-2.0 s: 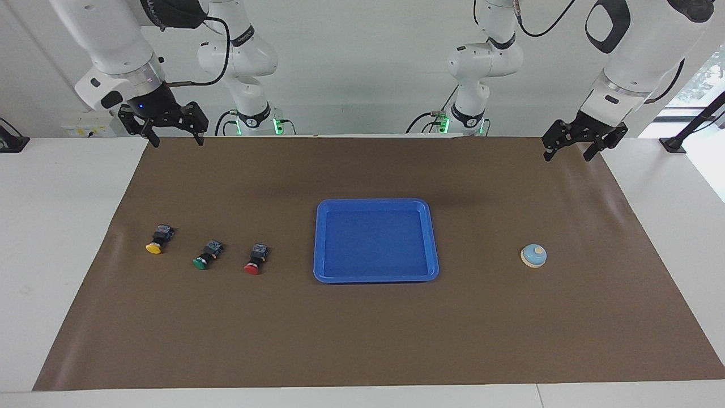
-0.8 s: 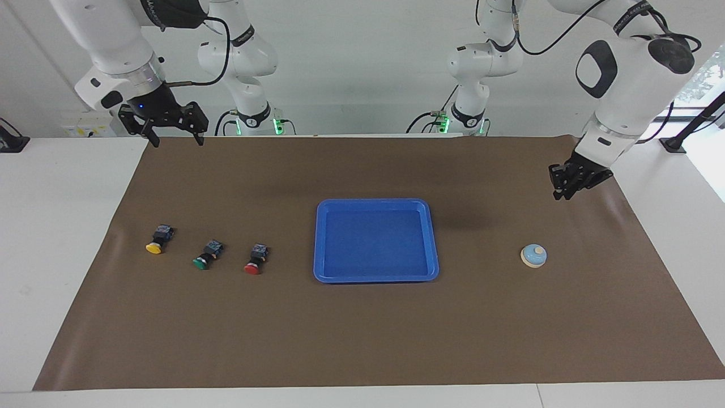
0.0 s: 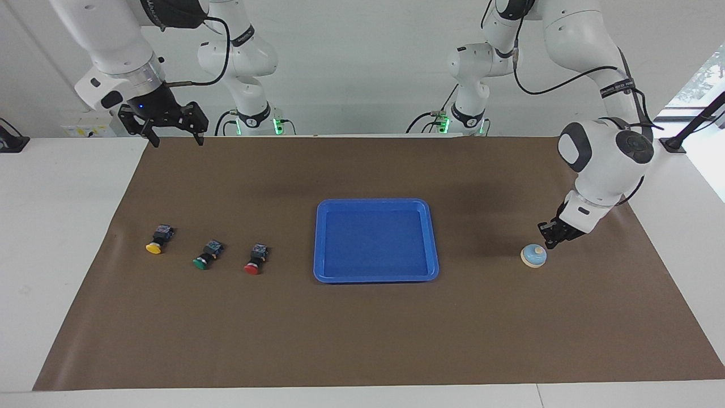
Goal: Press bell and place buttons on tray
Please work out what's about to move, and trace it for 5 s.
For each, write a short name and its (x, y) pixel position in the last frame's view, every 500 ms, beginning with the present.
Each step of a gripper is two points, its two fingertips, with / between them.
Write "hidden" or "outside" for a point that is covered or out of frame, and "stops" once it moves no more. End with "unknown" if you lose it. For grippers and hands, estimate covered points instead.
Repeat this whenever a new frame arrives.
robot's left gripper: (553, 246)/(553, 246) (548, 246)/(549, 246) (545, 252)/(546, 252) (549, 248)/(549, 248) (565, 203)/(578, 202) (554, 162)/(589, 160) (545, 160)/(581, 159) stops
robot's right gripper: (158, 143)/(199, 142) (158, 143)/(199, 142) (158, 143)/(199, 142) (158, 143)/(199, 142) (158, 143)/(199, 142) (158, 143)/(199, 142) (155, 143)/(196, 142) (157, 141)/(197, 141) (160, 145)/(202, 144) (194, 165)/(233, 166) (221, 209)/(256, 213)

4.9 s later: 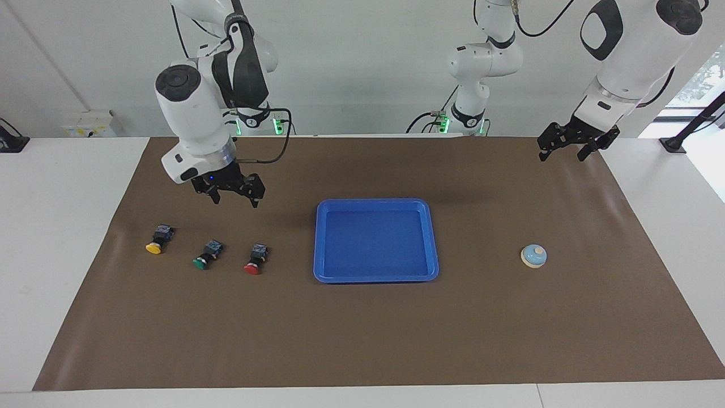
red push button: (257, 258) (257, 258) (257, 258) (257, 258) (257, 259) (268, 254) (312, 238) (337, 240) stops
robot's right gripper: (218, 201)/(254, 204) (232, 232)/(264, 237) (242, 250)/(272, 254) (244, 254)/(273, 258) (253, 258)/(266, 260) (256, 253)/(270, 255) (309, 234)/(324, 235) (331, 240)/(344, 241) (333, 242)/(346, 242) (324, 235)/(354, 237) (263, 229)/(297, 235)

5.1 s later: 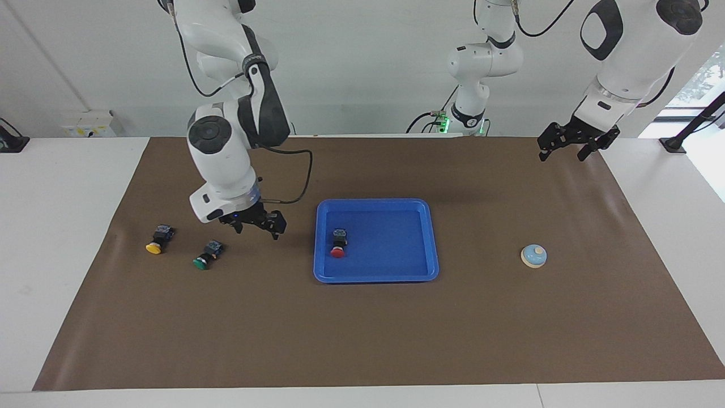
green push button: (208, 254) (208, 254) (208, 254) (209, 254) (209, 255) (221, 252) (267, 240) (331, 227) (372, 226) (370, 234) (370, 233)
robot's right gripper: (240, 231)/(274, 237) (194, 239)/(225, 248) (190, 245)/(219, 253) (196, 248)/(224, 256) (207, 252)/(220, 256) (218, 251)/(231, 254) (259, 237)/(274, 239) (332, 218)/(347, 221) (367, 227)/(381, 228) (364, 234)/(377, 236) (364, 229)/(381, 230)

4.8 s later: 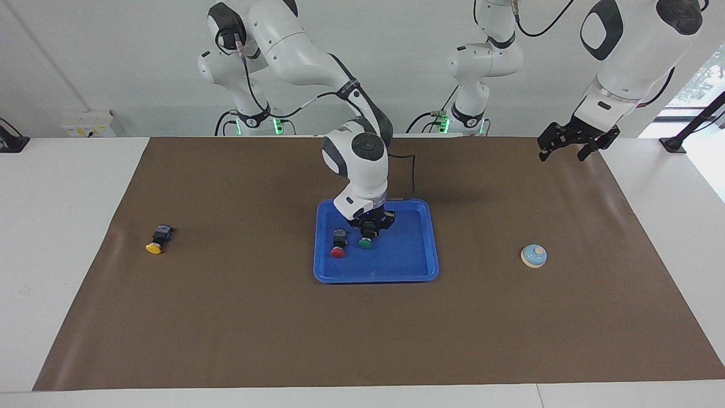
yellow push button: (160, 239) (160, 239) (160, 239) (160, 239) (160, 239) (160, 239) (160, 239) (160, 239) (160, 239) (180, 240) (251, 235)
robot's right gripper: (363, 233)/(377, 234) (358, 226)/(387, 228) (319, 226)/(351, 232) (217, 230)/(253, 235) (142, 226)/(176, 232) (140, 227)/(170, 234) (143, 227)/(171, 233) (146, 228)/(172, 234) (156, 232)/(169, 234) (173, 232)/(188, 233) (248, 226)/(263, 227)

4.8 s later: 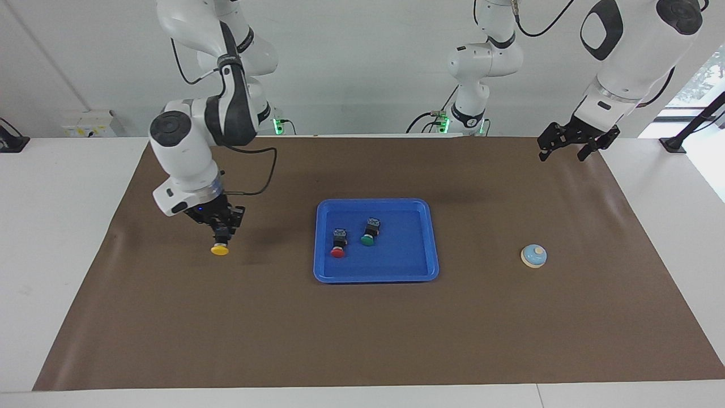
yellow push button: (221, 238) (318, 227) (382, 225) (403, 231) stops
robot's right gripper: (217, 230)/(232, 231) (316, 214)/(331, 215) (383, 219)/(397, 220) (396, 225)/(409, 225) (394, 229)/(407, 229) (384, 224)/(413, 227) (332, 227)/(365, 235) (244, 220)/(281, 223) (187, 199)/(227, 197) (157, 145)/(199, 142) (155, 152)/(197, 150)

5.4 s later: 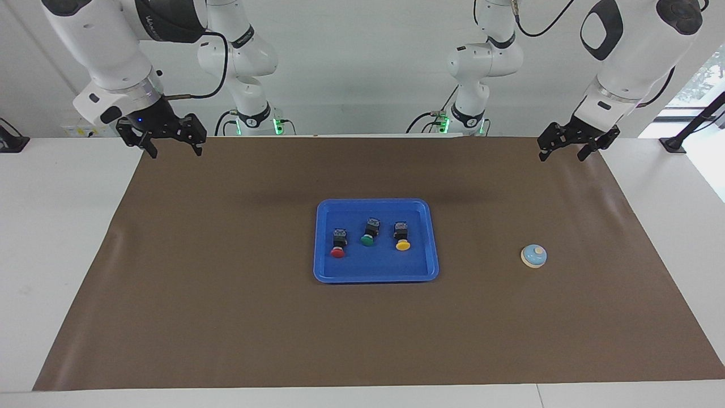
robot's left gripper: (546, 157)/(581, 156) (546, 157)/(581, 156) (546, 157)/(581, 156) (546, 159)/(576, 158) (554, 196)/(555, 196) (554, 242)/(554, 242) (549, 250)/(549, 250) (545, 254)/(545, 254) (551, 234)/(553, 234) (555, 178)/(583, 175) (552, 161)/(587, 157)

